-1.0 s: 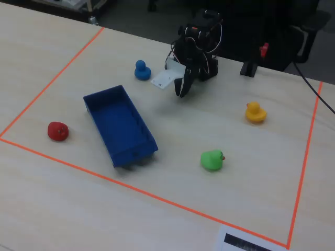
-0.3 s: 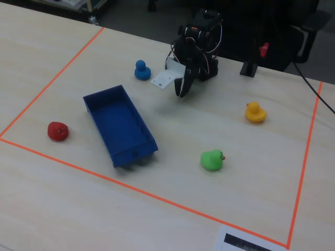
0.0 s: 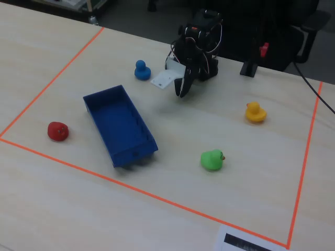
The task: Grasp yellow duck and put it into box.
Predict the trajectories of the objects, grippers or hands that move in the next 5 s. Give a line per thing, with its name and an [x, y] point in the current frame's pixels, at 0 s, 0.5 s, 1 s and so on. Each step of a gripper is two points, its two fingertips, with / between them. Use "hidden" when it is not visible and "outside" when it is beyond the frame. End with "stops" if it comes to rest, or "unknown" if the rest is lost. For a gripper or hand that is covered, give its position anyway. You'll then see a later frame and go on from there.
gripper: [179, 98]/[179, 98] [179, 98]/[179, 98] [179, 98]/[179, 98] [179, 98]/[179, 98] [179, 98]/[179, 98] [182, 71]/[195, 76] [220, 81]/[244, 86] [240, 96]/[264, 98] [237, 102]/[260, 106] [242, 104]/[266, 107] [242, 108]/[265, 112]

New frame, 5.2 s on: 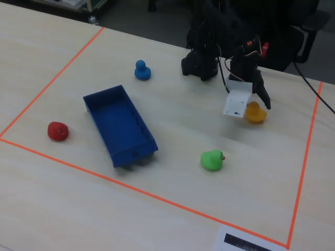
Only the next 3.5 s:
yellow rubber duck: [255, 113] [251, 112] [182, 102] [113, 93] [117, 117] [112, 120] stops
gripper: [244, 110]/[267, 113] [245, 111]/[248, 112] [188, 98]/[190, 99] [113, 93]/[114, 94] [114, 101]/[118, 108] [166, 89]/[166, 89] [185, 99]/[185, 99] [184, 99]/[185, 100]

